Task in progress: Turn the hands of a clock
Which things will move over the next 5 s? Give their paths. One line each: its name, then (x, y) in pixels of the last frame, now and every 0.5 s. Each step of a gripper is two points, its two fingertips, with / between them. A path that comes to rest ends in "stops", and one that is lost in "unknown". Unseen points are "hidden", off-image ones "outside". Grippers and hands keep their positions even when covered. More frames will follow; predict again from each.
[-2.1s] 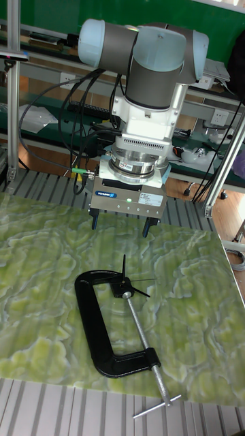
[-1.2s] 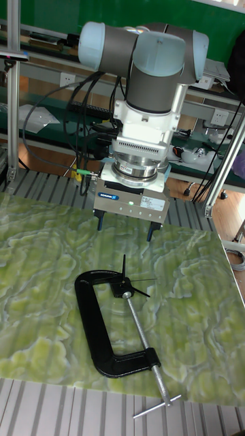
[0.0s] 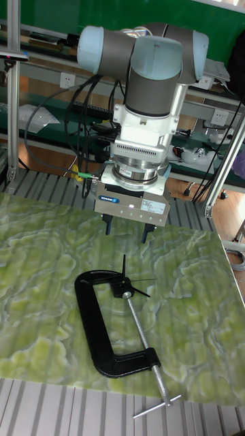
robot gripper: (108, 234)/(143, 243) (114, 237)/(136, 242) (120, 238)/(130, 241) (121, 239)/(128, 241) (118, 240)/(124, 242) (116, 241)/(123, 243) (118, 242)/(125, 243) (120, 243)/(127, 244) (122, 247)/(129, 248) (124, 255)/(131, 256) (116, 261)/(122, 262)

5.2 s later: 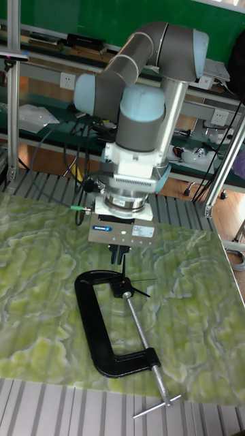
long black minute hand: (124, 269) (124, 269) (124, 269) (124, 269) (124, 269) (124, 269) (124, 269) (126, 269) (128, 270) (131, 272) (134, 274)
robot gripper: (113, 264)/(119, 264) (109, 264)/(115, 265) (110, 263)/(115, 263) (111, 262)/(116, 262) (112, 260)/(118, 260) (113, 259)/(119, 260) (114, 260)/(120, 261) (119, 262)/(124, 262) (123, 263)/(128, 264) (128, 266)/(133, 266) (133, 269)/(138, 269)

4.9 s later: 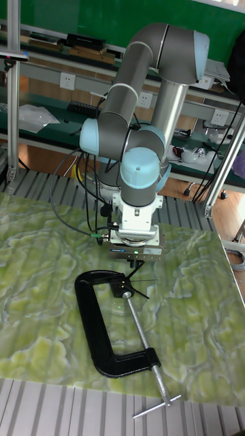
long black minute hand: (133, 273) (136, 276) (140, 280) (142, 283) (142, 285) (143, 286) (143, 287) (143, 288) (143, 289) stops
thin second hand: (136, 281) (136, 281) (136, 281) (136, 282) (137, 283) (137, 284) (137, 285) (137, 285) (136, 286) stops
robot gripper: (132, 268)/(137, 268) (138, 273)/(143, 273) (144, 278)/(149, 278) (148, 282)/(154, 283) (150, 285)/(156, 286) (151, 287)/(157, 288) (151, 289)/(157, 289) (151, 290)/(157, 290) (151, 292)/(157, 293) (152, 293)/(158, 293) (154, 293)/(160, 294)

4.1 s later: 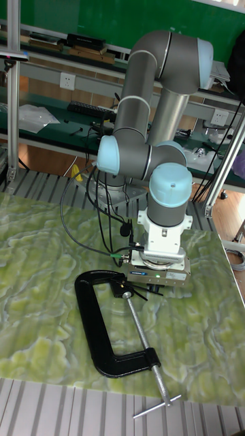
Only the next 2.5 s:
robot gripper: (151, 292)/(157, 293) (153, 293)/(158, 294) (154, 294)/(160, 294) (156, 294)/(162, 294) (157, 291)/(162, 291) (157, 288)/(163, 289)

